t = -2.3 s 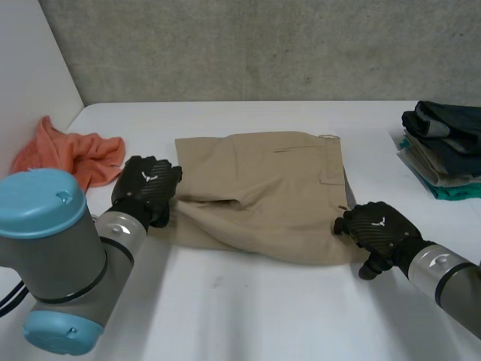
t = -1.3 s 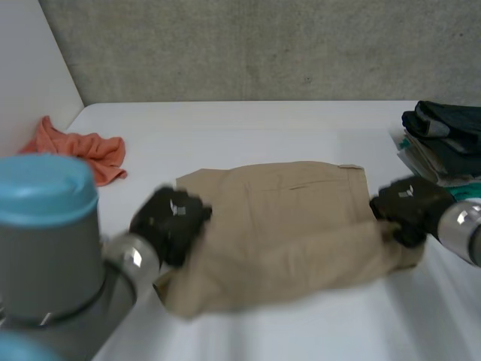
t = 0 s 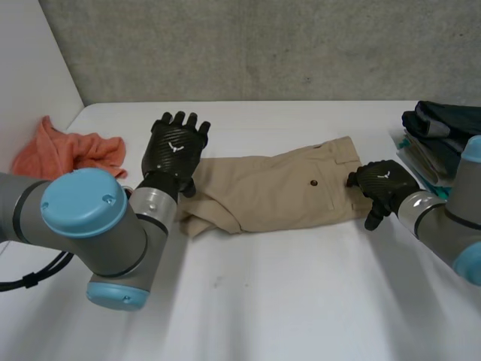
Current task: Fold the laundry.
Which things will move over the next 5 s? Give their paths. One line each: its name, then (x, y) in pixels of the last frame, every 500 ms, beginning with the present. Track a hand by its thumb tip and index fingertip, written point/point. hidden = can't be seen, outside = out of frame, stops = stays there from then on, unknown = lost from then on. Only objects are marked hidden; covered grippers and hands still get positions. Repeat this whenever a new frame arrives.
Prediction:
khaki shorts: (272, 191) (278, 190) (274, 198) (272, 203) (271, 204) (271, 205) (269, 205) (271, 162) (372, 137) (453, 118) (449, 120)
left robot hand: (191, 193)/(206, 124) (190, 192)/(207, 121) (184, 167)/(197, 92) (214, 164)/(228, 91) (252, 197)/(262, 132) (250, 169)/(270, 95) (280, 196)/(332, 120) (274, 186)/(325, 111) (271, 175)/(322, 96) (271, 168)/(323, 85) (244, 156)/(288, 70)
right robot hand: (369, 227)/(349, 184) (380, 200)/(368, 178) (295, 214)/(265, 181) (278, 204)/(246, 154) (319, 196)/(295, 135) (328, 208)/(300, 146) (296, 243)/(275, 188) (297, 178)/(282, 139) outside outside outside

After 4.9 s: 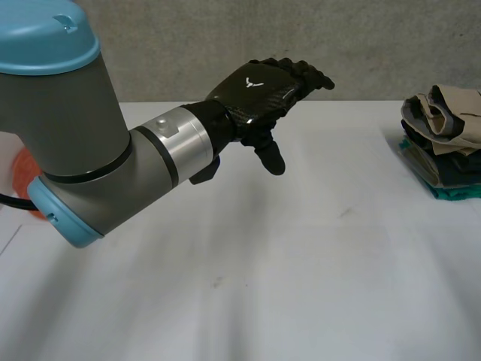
orange towel: (65, 168) (65, 168) (66, 165) (154, 144) (225, 206) (236, 222) (244, 180) (276, 154) (279, 177) (278, 193) (285, 182)
left robot hand: (279, 172)/(332, 86) (104, 92)/(113, 6) (51, 183)/(57, 158) (156, 119)/(161, 89) (199, 179)/(215, 138) (189, 198)/(210, 147) (179, 141)/(191, 119) (186, 152)/(203, 114) (196, 165)/(210, 106) (193, 184)/(205, 115) (194, 207)/(201, 142)
right robot hand: outside (414, 110)/(392, 27) (356, 218)/(319, 156) (367, 211)/(333, 148) (328, 233)/(305, 169) (276, 263)/(265, 199) (292, 170)/(283, 143) (324, 111)/(310, 81) (332, 133)/(311, 80) (331, 227)/(307, 167) (334, 177)/(314, 137)

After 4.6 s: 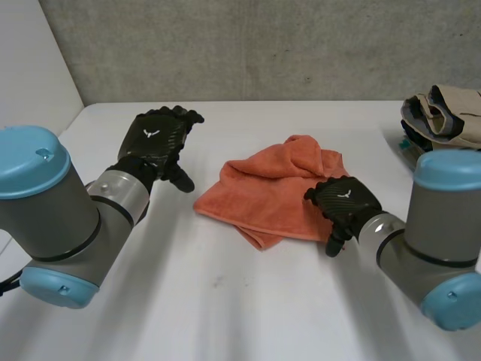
orange towel: (278, 193) (286, 180) (316, 160) (304, 160) (278, 188) (274, 203) (282, 173) (277, 158) (254, 79) (244, 138) (238, 167)
left robot hand: (190, 189)/(202, 120) (195, 211)/(201, 148) (238, 225)/(239, 184) (208, 166)/(210, 143) (178, 178)/(186, 138) (167, 231)/(176, 187) (124, 168)/(129, 136) (101, 113)/(105, 90) (90, 11)/(96, 0) (106, 144)/(115, 121) (110, 206)/(120, 178)
right robot hand: (331, 253)/(306, 196) (335, 158)/(316, 122) (342, 82)/(329, 56) (379, 88)/(367, 65) (396, 139)/(384, 118) (391, 163)/(380, 142) (430, 120)/(416, 97) (451, 90)/(436, 65) outside (382, 175)/(371, 153) (382, 181)/(370, 158)

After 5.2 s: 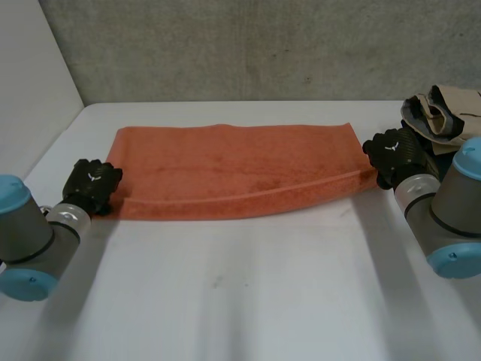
orange towel: (237, 171) (237, 171) (236, 170) (236, 170) (237, 182) (244, 211) (251, 215) (253, 201) (255, 204) (247, 203) (233, 202)
left robot hand: (107, 211)/(118, 184) (100, 214)/(111, 179) (87, 205)/(97, 178) (79, 204)/(88, 181) (81, 235)/(94, 209) (66, 260)/(90, 234) (100, 193)/(116, 168) (123, 169)/(135, 134) (131, 186)/(148, 127) (130, 200)/(146, 135) (111, 195)/(125, 126)
right robot hand: (383, 185)/(370, 162) (382, 188)/(370, 164) (386, 191)/(374, 167) (389, 194)/(377, 172) (394, 212)/(378, 191) (419, 251)/(392, 226) (396, 197)/(379, 173) (379, 175)/(367, 142) (392, 203)/(377, 163) (358, 214)/(344, 193) (243, 205)/(223, 183)

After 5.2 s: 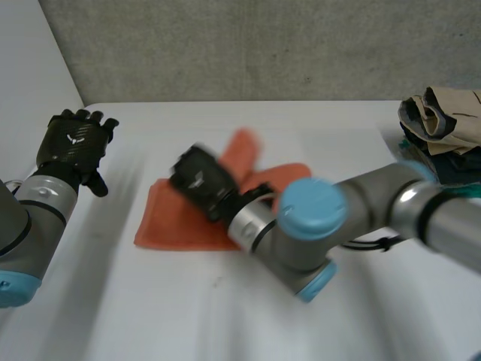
orange towel: (227, 202) (227, 211) (232, 211) (241, 219) (250, 226) (250, 226) (243, 227) (241, 229) (242, 225) (243, 219) (313, 149)
left robot hand: (104, 193)/(116, 122) (135, 199)/(153, 129) (174, 233)/(190, 171) (158, 219)/(174, 152) (142, 205)/(157, 133) (229, 177)/(248, 99) (219, 248)/(224, 190) (209, 202)/(226, 133) (230, 204)/(265, 134) (241, 204)/(288, 134) (228, 164)/(270, 85)
right robot hand: (197, 202)/(174, 179) (257, 211)/(222, 148) (305, 249)/(284, 194) (260, 254)/(241, 215) (214, 259)/(198, 237) (298, 202)/(277, 124) (291, 232)/(271, 169) (284, 249)/(255, 184) (267, 256)/(239, 201) (257, 238)/(232, 195) (325, 132)/(307, 101)

